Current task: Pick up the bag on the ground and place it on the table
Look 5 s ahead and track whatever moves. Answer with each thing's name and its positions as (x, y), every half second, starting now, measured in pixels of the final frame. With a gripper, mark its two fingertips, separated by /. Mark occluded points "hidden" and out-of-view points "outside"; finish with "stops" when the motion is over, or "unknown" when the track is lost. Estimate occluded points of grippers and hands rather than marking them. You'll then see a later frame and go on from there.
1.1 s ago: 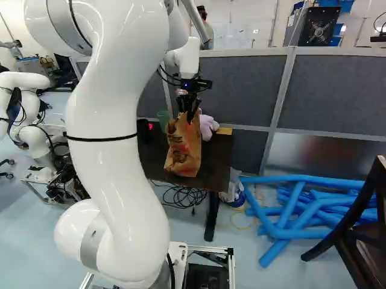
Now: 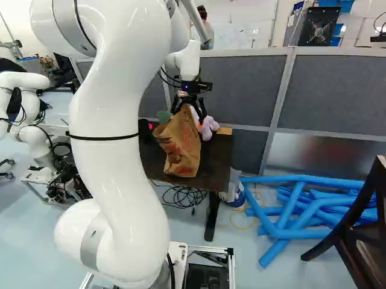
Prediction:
brown paper bag: (180, 143) (180, 141) (179, 140) (178, 140) (178, 140) (178, 139) (180, 132) (183, 125) (185, 119) (186, 116) (186, 116)
black gripper with orange fingertips: (175, 123)/(200, 128) (172, 120)/(202, 125) (171, 115)/(200, 120) (168, 109)/(197, 112) (166, 107)/(197, 109) stops

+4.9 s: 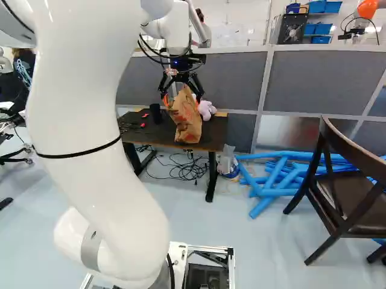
black gripper with orange fingertips: (166, 107)/(197, 109) (167, 107)/(197, 109) (167, 108)/(197, 111) (169, 110)/(199, 114) (170, 114)/(199, 118) (171, 119)/(200, 122) (171, 123)/(200, 126) (171, 127)/(199, 130) (170, 131)/(198, 133) (168, 134)/(196, 136) (167, 137)/(195, 140)

